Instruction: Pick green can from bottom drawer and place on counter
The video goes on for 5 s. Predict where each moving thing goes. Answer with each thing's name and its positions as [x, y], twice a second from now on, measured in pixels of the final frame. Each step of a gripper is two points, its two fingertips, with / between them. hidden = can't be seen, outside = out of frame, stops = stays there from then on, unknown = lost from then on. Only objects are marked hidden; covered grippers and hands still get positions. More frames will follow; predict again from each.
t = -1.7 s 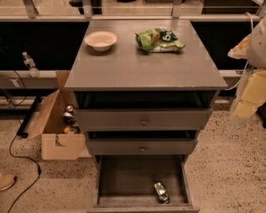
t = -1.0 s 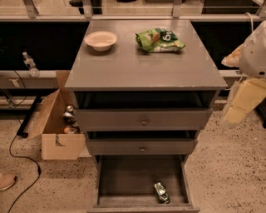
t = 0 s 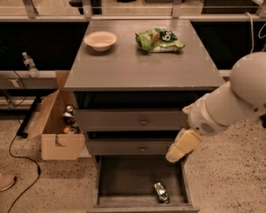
robot gripper: [170, 159]/[183, 110] [168, 156]/[182, 108] [171, 163]/[185, 117] [177, 174]/[189, 131] [179, 184]/[192, 146] [179, 191]/[193, 156] [175, 193]/[187, 160] [170, 197]/[179, 165] [164, 202]/[174, 172] [159, 205]/[171, 177] [157, 203]/[170, 179]

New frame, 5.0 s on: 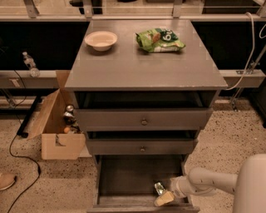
green can: [162, 192] [162, 192] [162, 192] [161, 192] [161, 193] [161, 192] [164, 191] [167, 189] [172, 186] [178, 184] [176, 180]
robot gripper: [157, 203]/[170, 179] [155, 201]/[168, 181] [152, 199]/[166, 183] [152, 196]/[164, 184] [153, 191]/[162, 185] [154, 191]/[163, 184] [157, 190]/[164, 181] [161, 189]/[166, 178] [167, 188]/[171, 176] [173, 187]/[176, 173] [171, 185]/[173, 170]

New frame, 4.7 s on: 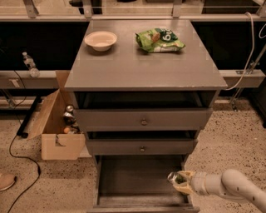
green can: [180, 183] [174, 179] [167, 174] [161, 167] [165, 146] [177, 129] [180, 124] [186, 109] [198, 70] [195, 66] [190, 58]
robot gripper: [175, 187]/[178, 173] [169, 184]/[170, 168] [163, 182]/[162, 163] [157, 177]/[155, 156] [160, 157]/[158, 135] [172, 142]/[169, 117] [175, 136]/[172, 111] [180, 122]/[176, 97] [195, 84]/[189, 58] [192, 79]/[185, 53] [188, 69]/[179, 47]

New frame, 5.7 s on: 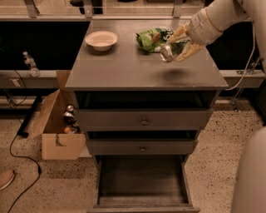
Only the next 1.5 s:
green can: [175, 50] [167, 48] [162, 50] [158, 56]
robot gripper: [177, 60]/[168, 41] [168, 58]/[158, 40] [165, 58]/[153, 39] [163, 61]/[151, 39]

